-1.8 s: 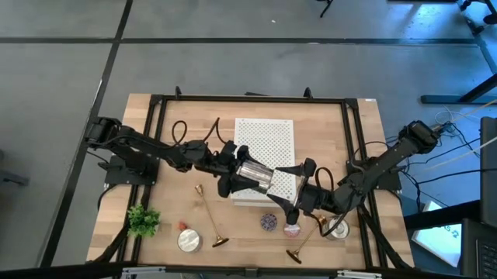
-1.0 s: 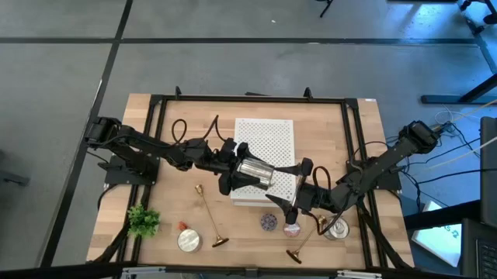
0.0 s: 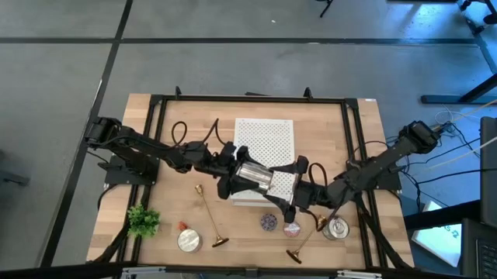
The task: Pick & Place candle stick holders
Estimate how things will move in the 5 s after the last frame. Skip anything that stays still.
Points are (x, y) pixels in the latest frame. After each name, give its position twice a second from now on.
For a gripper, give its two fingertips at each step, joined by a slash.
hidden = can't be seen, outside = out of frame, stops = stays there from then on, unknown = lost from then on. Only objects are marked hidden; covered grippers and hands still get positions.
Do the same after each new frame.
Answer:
silver glass candle jar with orange tassel: (255, 177) (256, 178) (256, 181) (257, 180) (257, 180) (257, 179) (258, 178) (266, 169) (277, 158) (279, 132) (279, 127)
robot's left gripper: (266, 171)/(259, 187) (267, 172)/(261, 188) (268, 176)/(259, 191) (268, 174)/(261, 190) (268, 174)/(261, 189) (268, 173)/(261, 188) (268, 172)/(262, 188) (266, 158)/(262, 175) (244, 153)/(245, 173) (238, 171)/(240, 191) (239, 175)/(241, 195)
robot's right gripper: (262, 193)/(269, 167) (259, 192)/(263, 166) (252, 190)/(256, 164) (253, 194)/(256, 168) (253, 196)/(256, 169) (252, 192)/(255, 167) (252, 191)/(255, 167) (253, 186)/(259, 163) (269, 169)/(279, 148) (275, 134)/(289, 121) (268, 127)/(285, 118)

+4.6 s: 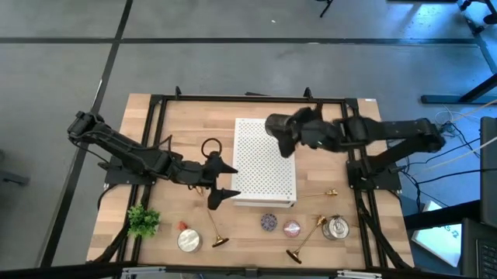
robot's right gripper: (273, 132)/(287, 120) (266, 127)/(283, 119) (279, 125)/(297, 121) (269, 121)/(287, 120) (270, 131)/(288, 129) (270, 130)/(288, 127) (274, 128)/(292, 125) (272, 128)/(290, 125) (271, 130)/(291, 126) (271, 134)/(290, 129) (275, 137)/(295, 131)

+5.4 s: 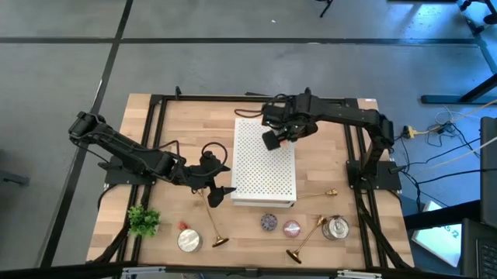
robot's left gripper: (231, 170)/(236, 189) (230, 171)/(236, 189) (232, 178)/(238, 196) (233, 189)/(236, 209) (235, 204)/(233, 221) (235, 210)/(235, 211) stops
robot's right gripper: (276, 146)/(295, 138) (282, 188)/(294, 171) (288, 197)/(298, 177) (273, 217)/(269, 193) (271, 230)/(265, 205) (291, 172)/(293, 148) (292, 144)/(290, 121) (292, 138)/(291, 123) (292, 137)/(290, 124) (290, 136)/(289, 125) (289, 134)/(290, 129)

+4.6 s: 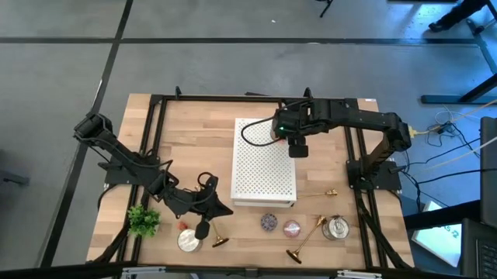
robot's right gripper: (290, 136)/(290, 126) (289, 134)/(290, 130) (285, 134)/(286, 130) (281, 134)/(283, 131) (282, 136)/(283, 132) (281, 138)/(284, 131) (278, 137)/(281, 127) (281, 179)/(282, 169) (298, 216)/(297, 205) (312, 239)/(312, 227) (332, 258)/(332, 245)

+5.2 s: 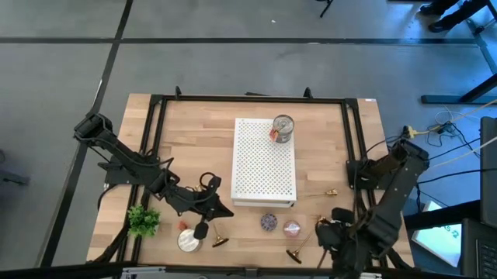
robot's left gripper: (234, 216)/(234, 216) (233, 218)/(233, 218) (232, 219)/(232, 219) (232, 219)/(232, 220) (232, 219)/(232, 219) (230, 223)/(230, 223) (230, 223)/(230, 223) (230, 223)/(230, 223) (230, 223)/(230, 223) (228, 225)/(228, 225) (238, 219)/(238, 219)
robot's right gripper: (330, 252)/(330, 240) (318, 259)/(319, 247) (304, 251)/(305, 240) (295, 255)/(294, 244) (287, 248)/(287, 236) (275, 245)/(275, 226) (267, 236)/(275, 220) (267, 232)/(275, 217) (266, 230)/(274, 215) (261, 230)/(269, 214) (259, 227)/(268, 212)

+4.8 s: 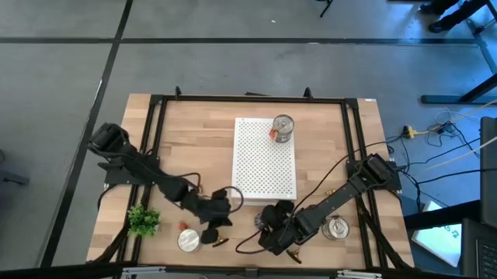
gold candlestick holder: (314, 195) (314, 198) (315, 201) (315, 205) (315, 205) (315, 205) (315, 205) (315, 205) (315, 205) hidden (315, 205)
robot's right gripper: (260, 227)/(268, 212) (257, 228)/(265, 213) (256, 229)/(263, 213) (258, 237)/(264, 220) (256, 237)/(261, 219) (256, 236)/(260, 219) (257, 236)/(261, 221) (261, 244)/(265, 228) (262, 243)/(265, 225) (265, 221)/(269, 202) (264, 189)/(271, 171)

